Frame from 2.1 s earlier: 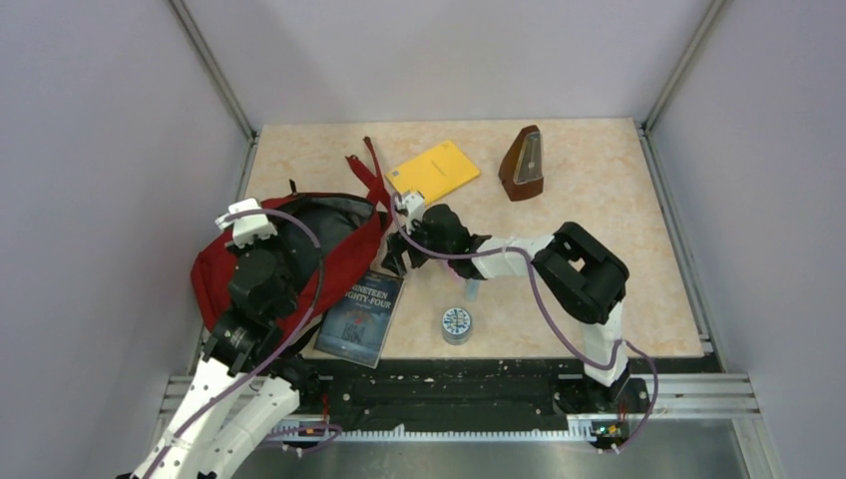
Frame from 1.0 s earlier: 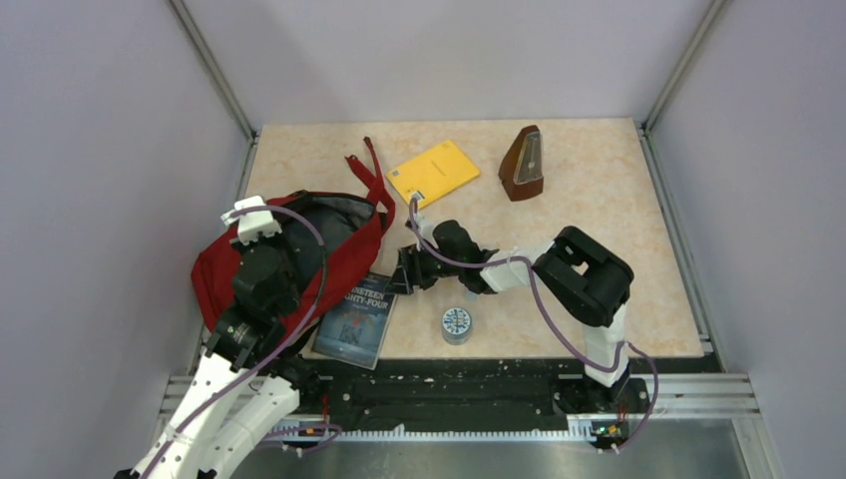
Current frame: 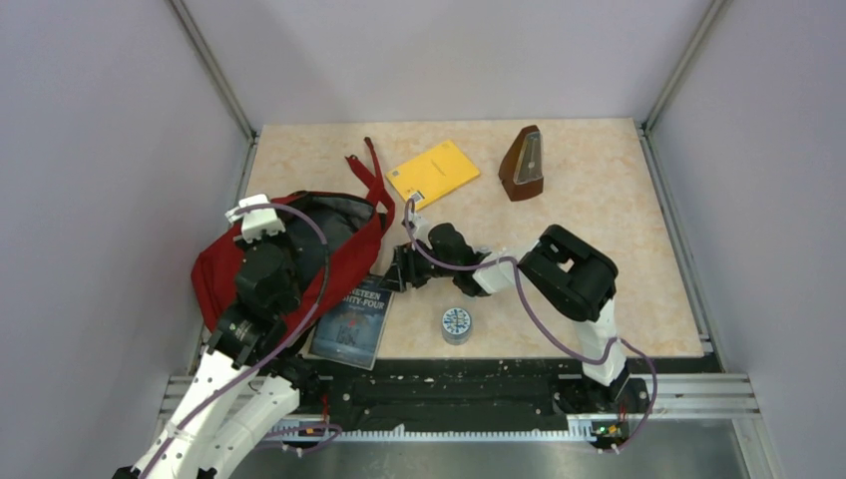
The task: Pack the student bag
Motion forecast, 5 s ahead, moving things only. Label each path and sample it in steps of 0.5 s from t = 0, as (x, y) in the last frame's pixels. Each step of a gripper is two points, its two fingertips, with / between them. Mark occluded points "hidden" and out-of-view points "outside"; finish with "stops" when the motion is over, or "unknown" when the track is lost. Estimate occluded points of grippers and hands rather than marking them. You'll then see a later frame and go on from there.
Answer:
dark blue Nineteen Eighty-Four book: (352, 319) (346, 324) (346, 325) (345, 326) (345, 327) (369, 301) (396, 268) (400, 265) (401, 268) stops
robot's left gripper: (271, 221)/(271, 221) (272, 221)/(272, 221) (273, 221)/(273, 221) (276, 220)/(276, 220) (277, 220)/(277, 220) (274, 221)/(274, 221) (306, 216)/(348, 223) (377, 234)/(401, 266) (401, 267)/(403, 273) (393, 259)/(396, 264) (395, 261)/(398, 267)
robot's right gripper: (377, 286)/(391, 280) (369, 287)/(381, 282) (366, 295)/(378, 290) (369, 296)/(381, 291) (373, 292)/(374, 291) (400, 282)/(402, 280) (420, 249)/(422, 247) (439, 251)/(440, 248) (441, 257)/(445, 239) (435, 264)/(449, 226) (418, 271)/(415, 256)

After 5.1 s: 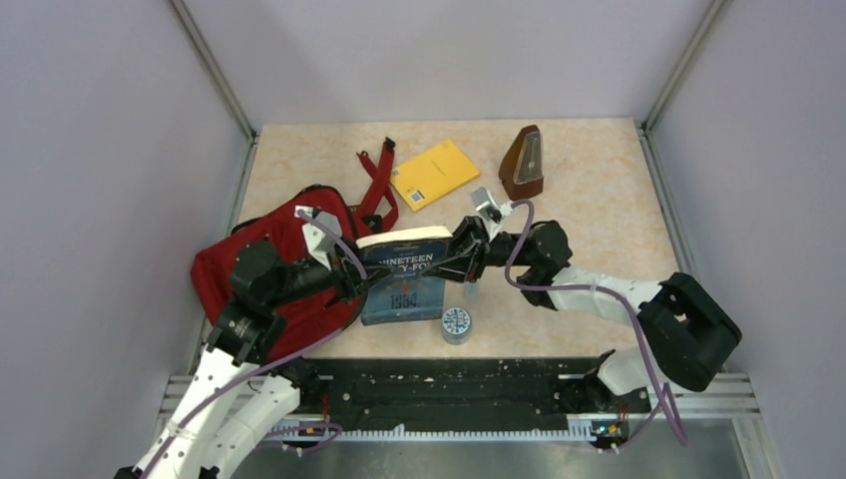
dark blue Nineteen Eighty-Four book: (403, 275) (440, 229) (461, 235) (457, 235) (420, 231) (354, 236) (349, 269) (325, 267) (320, 269) (320, 269) (312, 261)
robot's left gripper: (394, 258)/(397, 264) (332, 206)/(371, 212) (317, 215)/(356, 215) (319, 219)/(335, 218) (306, 214)/(306, 214) (312, 216)/(312, 216) (319, 218)/(319, 218) (336, 220)/(336, 220) (324, 217)/(324, 217) (305, 215)/(305, 215) (264, 197)/(264, 197)
robot's right gripper: (418, 267)/(417, 262) (451, 223)/(454, 220) (469, 229)/(473, 227) (471, 230)/(475, 227) (429, 218)/(433, 216) (358, 235)/(361, 233) (353, 262)/(356, 261) (314, 261)/(316, 260) (315, 276)/(329, 268) (334, 273)/(352, 255) (379, 255)/(404, 236)

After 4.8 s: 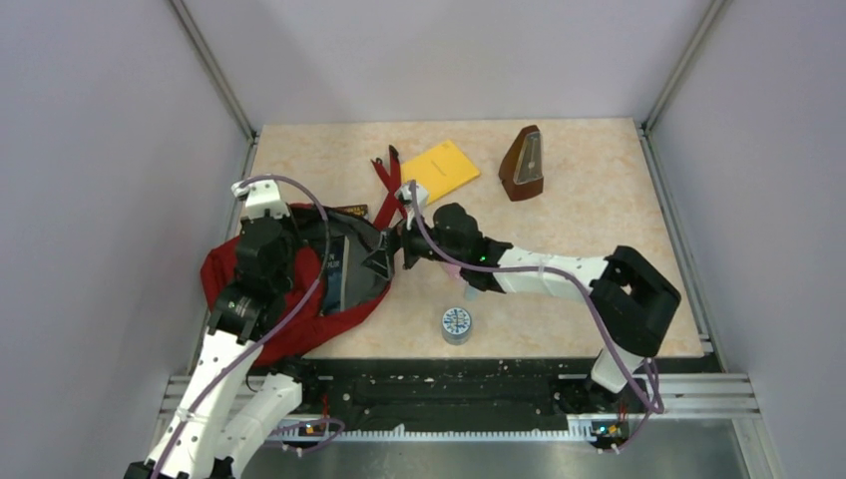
red backpack: (293, 278) (280, 258) (278, 253) (269, 249) (267, 247) (268, 248) (270, 249) (265, 245) (263, 243) (268, 243) (278, 243)
dark blue Nineteen Eighty-Four book: (319, 270) (298, 244) (281, 236) (255, 241) (247, 243) (246, 244) (247, 245) hidden hidden hidden hidden
colorful Treehouse paperback: (344, 241) (344, 241) (344, 241) (344, 241) (344, 241) (344, 241) (344, 241) (344, 241) (349, 242) (370, 248) (390, 262)
robot's left gripper: (283, 214)/(283, 214) (224, 167)/(224, 167) (195, 164)/(195, 164) (184, 169)/(184, 169) (178, 172)/(178, 172) (181, 171)/(181, 171) (183, 171)/(183, 171) (183, 170)/(183, 170) (183, 169)/(183, 169) (193, 168)/(193, 168) (227, 168)/(227, 168)
robot's right gripper: (361, 260)/(384, 239) (393, 269)/(419, 252) (362, 281)/(385, 264) (337, 266)/(363, 245) (345, 264)/(372, 246) (367, 265)/(396, 248) (345, 291)/(367, 261) (323, 287)/(338, 253) (317, 275)/(329, 253) (354, 266)/(356, 264) (369, 260)/(371, 258)

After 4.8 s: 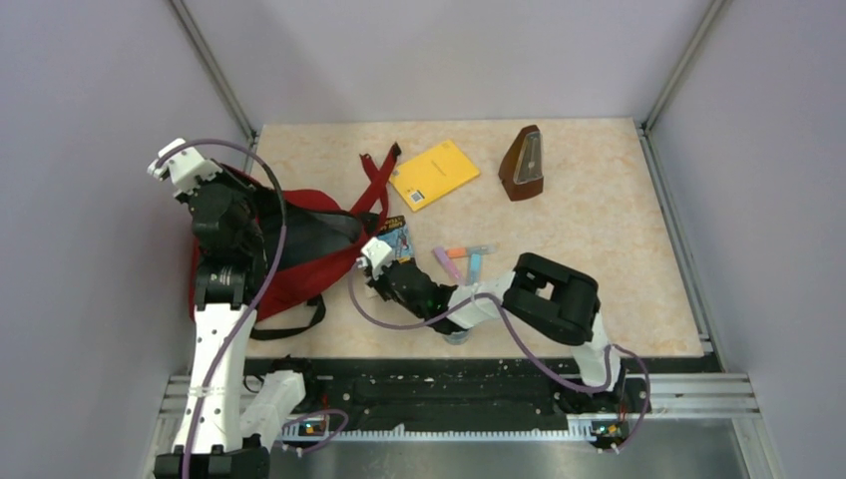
red backpack: (272, 243) (282, 246) (285, 252) stops
colorful Treehouse paperback: (390, 254) (392, 254) (404, 213) (415, 201) (398, 213) (391, 210) (387, 215) (391, 219) (392, 224) (395, 230) (413, 243)
robot's left gripper: (213, 167)/(213, 167) (227, 174)/(250, 161) (238, 180)/(276, 163) (328, 193)/(357, 185) (351, 223)/(369, 211) (372, 220)/(386, 211) (378, 216)/(393, 208) (377, 214)/(390, 207) (382, 219)/(384, 218) (382, 225)/(385, 225) (397, 237)/(399, 239)
robot's right gripper: (367, 270)/(369, 268) (378, 246)/(381, 244) (419, 198)/(422, 195) (436, 198)/(439, 196) (423, 203)/(426, 201) (417, 206)/(420, 204) (402, 221)/(404, 218) (390, 240)/(392, 237) (384, 280)/(403, 238) (431, 228)/(450, 201) (426, 248)/(424, 229)

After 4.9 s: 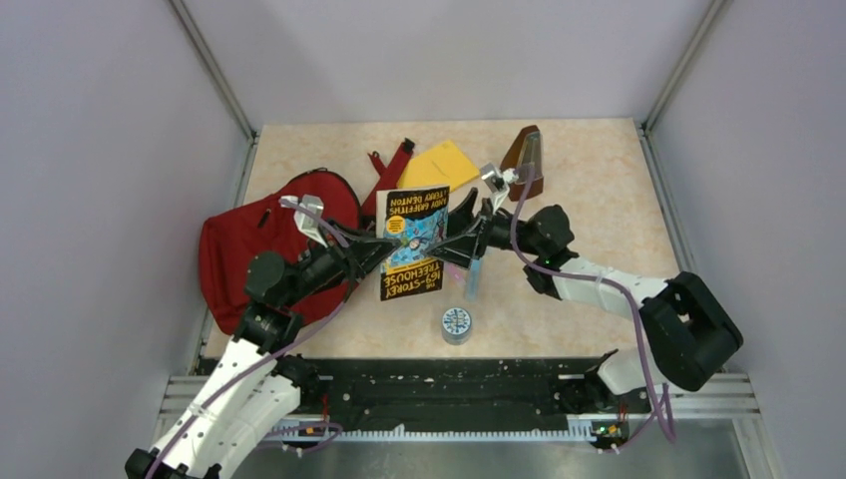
red backpack: (287, 254) (287, 254) (287, 254) (287, 254) (287, 254) (288, 256) (289, 258) (291, 260) (301, 268) (308, 272) (312, 272)
colorful Treehouse paperback: (412, 243) (420, 240) (453, 215) (458, 217) (452, 219) (415, 228) (372, 239) (329, 250) hidden hidden (315, 251)
robot's left gripper: (396, 237)/(399, 239) (381, 222)/(399, 233) (345, 230)/(380, 225) (322, 229)/(353, 225) (319, 224)/(319, 224) (287, 208)/(287, 208) (293, 212)/(293, 212) (318, 216)/(318, 216) (350, 226)/(350, 226) (343, 227)/(343, 227) (320, 224)/(320, 224)
robot's right gripper: (425, 248)/(424, 228) (431, 237)/(431, 233) (466, 210)/(469, 207) (468, 218)/(472, 216) (465, 218)/(468, 217) (393, 207)/(396, 206) (339, 247)/(341, 246) (321, 250)/(323, 249) (304, 254)/(305, 252) (307, 267)/(317, 257) (344, 273)/(356, 250)

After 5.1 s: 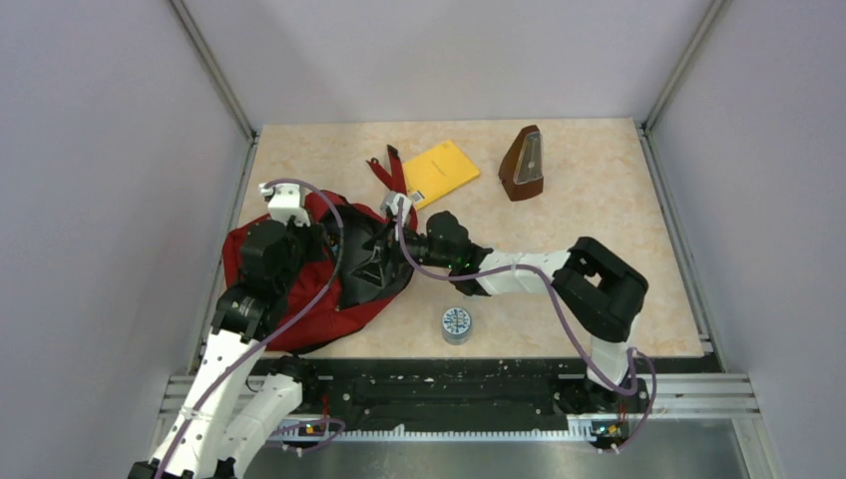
red backpack: (313, 273) (313, 273) (313, 273) (314, 273) (312, 276) (306, 283) (306, 284) (307, 283) (307, 283) (305, 285) (303, 289)
robot's left gripper: (321, 226)/(321, 226) (320, 227)/(320, 227) (316, 228)/(316, 228) (316, 228)/(316, 228) (317, 228)/(317, 228) (324, 219)/(355, 223) (367, 171)/(395, 167) (425, 167)/(450, 164) (436, 195)/(459, 190) (403, 199)/(428, 191) (388, 205)/(413, 194)
robot's right gripper: (349, 270)/(362, 246) (373, 238)/(391, 217) (377, 253)/(394, 231) (386, 237)/(406, 217) (377, 255)/(377, 254) (356, 281)/(362, 273) (413, 233)/(437, 214) (449, 173)/(475, 164) (450, 157)/(476, 150) (447, 164)/(472, 157) (437, 177)/(456, 169)

